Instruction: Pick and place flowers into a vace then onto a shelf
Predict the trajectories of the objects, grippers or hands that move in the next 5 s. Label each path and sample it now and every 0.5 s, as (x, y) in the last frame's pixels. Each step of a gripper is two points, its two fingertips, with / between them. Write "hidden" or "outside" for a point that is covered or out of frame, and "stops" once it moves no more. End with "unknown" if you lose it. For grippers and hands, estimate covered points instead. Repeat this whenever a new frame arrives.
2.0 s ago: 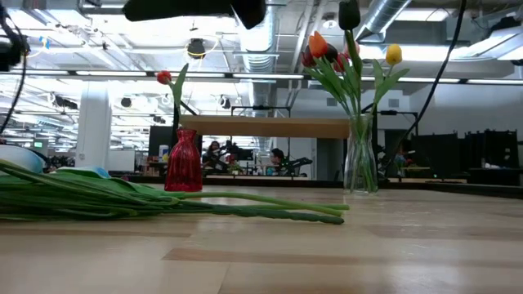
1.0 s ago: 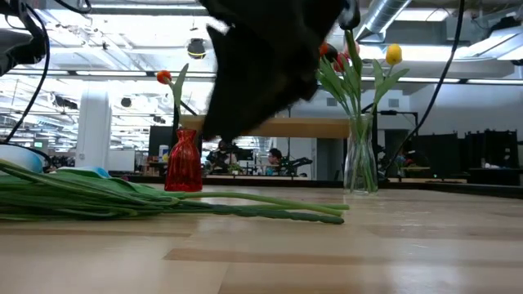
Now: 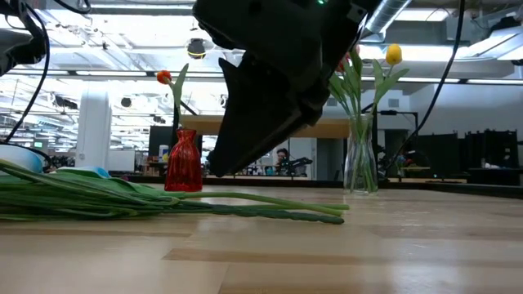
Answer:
white tulip: (143, 186) (145, 187) (148, 188) (164, 133) (180, 78) hidden hidden hidden hidden hidden hidden
robot's right gripper: (216, 172)/(229, 170) (215, 217)/(227, 211) (216, 210)/(225, 205) (236, 201)/(236, 201) (233, 25)/(233, 25) outside outside outside outside outside (147, 12)/(182, 29)

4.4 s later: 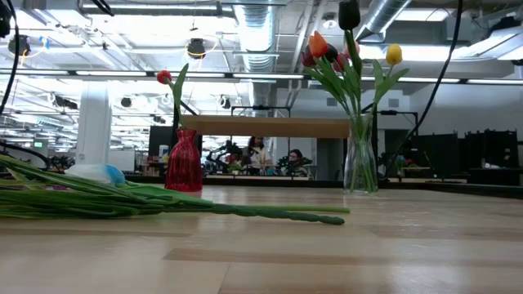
white tulip: hidden hidden hidden (158, 10) (165, 42) (170, 68) (169, 84) (169, 100) (168, 110) stops
robot's left gripper: outside outside outside (168, 22)/(168, 22) (175, 43)/(175, 43) (183, 62)/(183, 60) (167, 85)/(168, 81) (149, 104)/(150, 100) (138, 103)/(139, 98) (131, 83)/(129, 73) (130, 78)/(128, 67)
robot's right gripper: outside (151, 3)/(184, 17) (142, 35)/(179, 57) (144, 38)/(181, 59) (145, 40)/(181, 60) (145, 40)/(181, 60) (145, 40)/(181, 60) (139, 41)/(175, 64) (129, 79)/(165, 98) (126, 154)/(159, 158) (149, 225)/(177, 219)

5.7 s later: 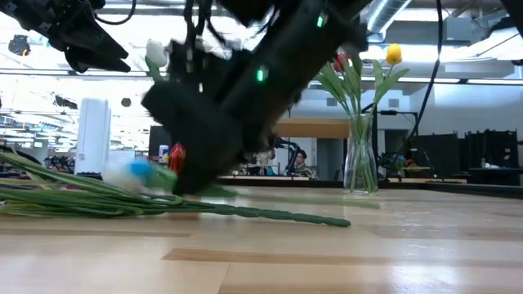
white and blue tulip: (225, 188) (196, 41) hidden (177, 0) (177, 0) (171, 0) (150, 4) (165, 21) (179, 39) (183, 47) (183, 58)
robot's left gripper: (130, 70)/(128, 59) (135, 38)/(129, 22) outside outside outside outside outside outside outside (194, 8)/(194, 8) (194, 23)/(194, 23)
robot's right gripper: (178, 195)/(179, 195) (150, 28)/(151, 29) outside outside outside outside outside (172, 95)/(182, 95) (189, 116)/(196, 114) (185, 121)/(192, 118) (183, 118)/(190, 116)

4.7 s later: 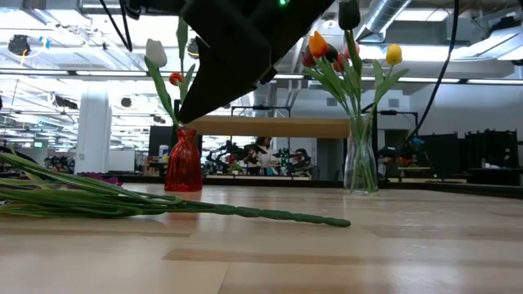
white and blue tulip: (183, 49) (182, 64) (186, 77) (188, 80) (190, 86) (193, 97) (195, 105) (195, 111) stops
robot's left gripper: (193, 14)/(193, 14) (194, 32)/(194, 32) (199, 42)/(199, 42) (195, 26)/(195, 26) (205, 51)/(205, 51) (209, 57)/(208, 55) (197, 59)/(194, 52) (178, 49)/(176, 44) outside outside outside
robot's right gripper: (184, 119)/(191, 117) (182, 118)/(190, 116) (182, 118)/(189, 115) (180, 116)/(187, 114) (173, 112)/(180, 111) (176, 115)/(183, 113) (175, 115)/(183, 113) (175, 114)/(182, 113) (191, 126)/(194, 135) (199, 196)/(203, 198) (203, 245)/(206, 246)

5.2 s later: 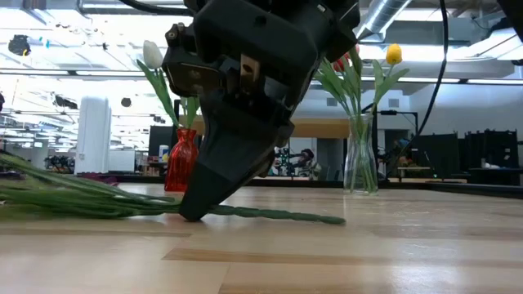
purple flower bunch with grassy leaves: (101, 199) (94, 201) hidden hidden hidden hidden hidden hidden hidden hidden (186, 0)
robot's right gripper: (204, 256)/(206, 256) (185, 147)/(185, 147) outside outside outside outside outside outside outside outside outside

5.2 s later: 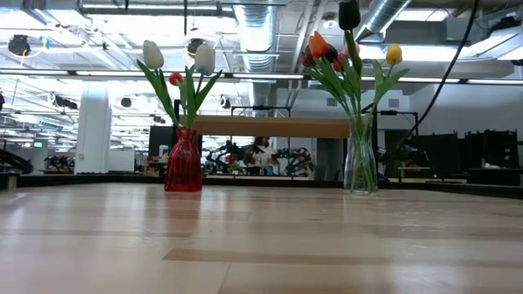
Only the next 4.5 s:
purple flower bunch with grassy leaves: (186, 0) (181, 0) (181, 4) (182, 10) (187, 29) (190, 49) (190, 54) (190, 53) (190, 46) (189, 56)
robot's left gripper: outside outside outside outside (201, 18)/(201, 18) (199, 38)/(199, 38) (198, 43)/(198, 43) (200, 42)/(200, 42) (198, 38)/(198, 38) (199, 46)/(199, 46)
robot's right gripper: outside outside outside/(321, 1) (309, 58)/(332, 78) (311, 60)/(334, 80) stops

